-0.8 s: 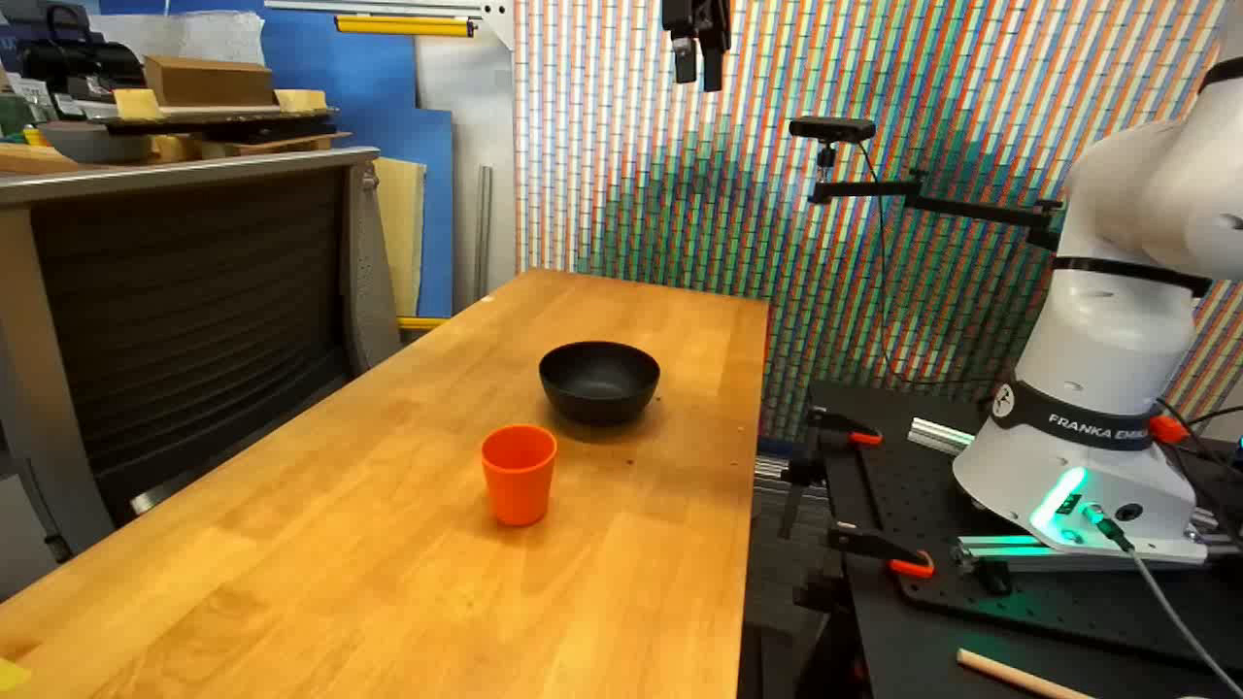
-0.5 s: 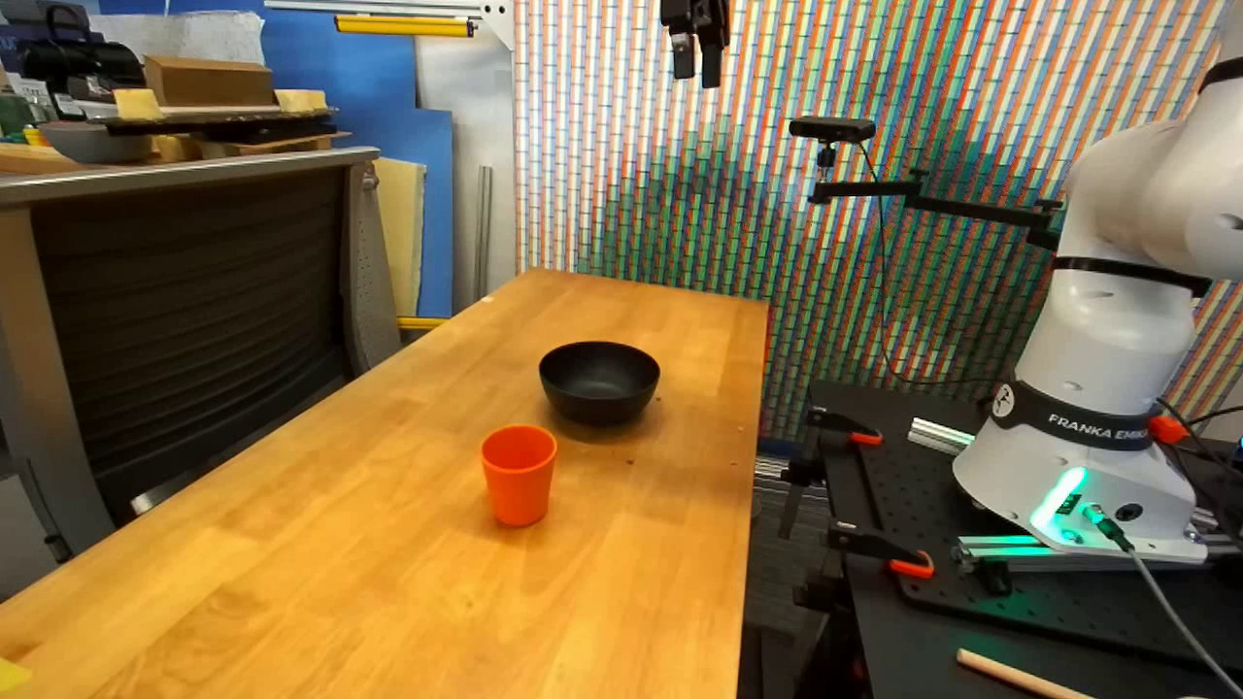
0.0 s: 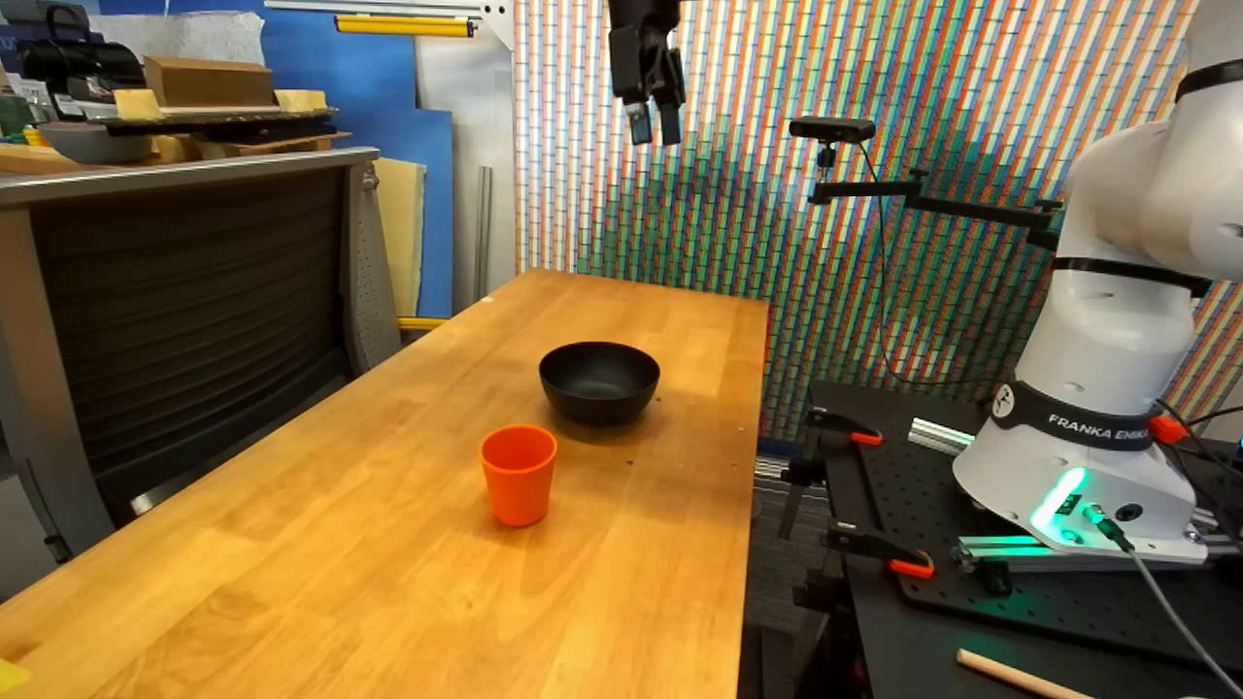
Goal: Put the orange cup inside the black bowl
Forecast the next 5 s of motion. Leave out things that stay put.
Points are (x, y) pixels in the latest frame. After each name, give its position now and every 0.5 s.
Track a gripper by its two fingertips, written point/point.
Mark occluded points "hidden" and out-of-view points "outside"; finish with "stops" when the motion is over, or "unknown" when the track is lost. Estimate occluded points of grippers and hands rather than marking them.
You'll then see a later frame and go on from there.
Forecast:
orange cup: (519, 474) (519, 474) (519, 474) (519, 474) (519, 475) (519, 476) (530, 484) (525, 381) (574, 301) (592, 338) (603, 377)
gripper: (671, 145)/(644, 147) (581, 254)/(555, 273) (554, 333)/(525, 359) (553, 381)/(524, 412) (567, 412)/(540, 447) (559, 448)/(547, 470) (553, 459)/(551, 463) (545, 364)/(543, 367) (594, 272)/(592, 273) (627, 335)/(624, 337) (624, 365)/(621, 367)

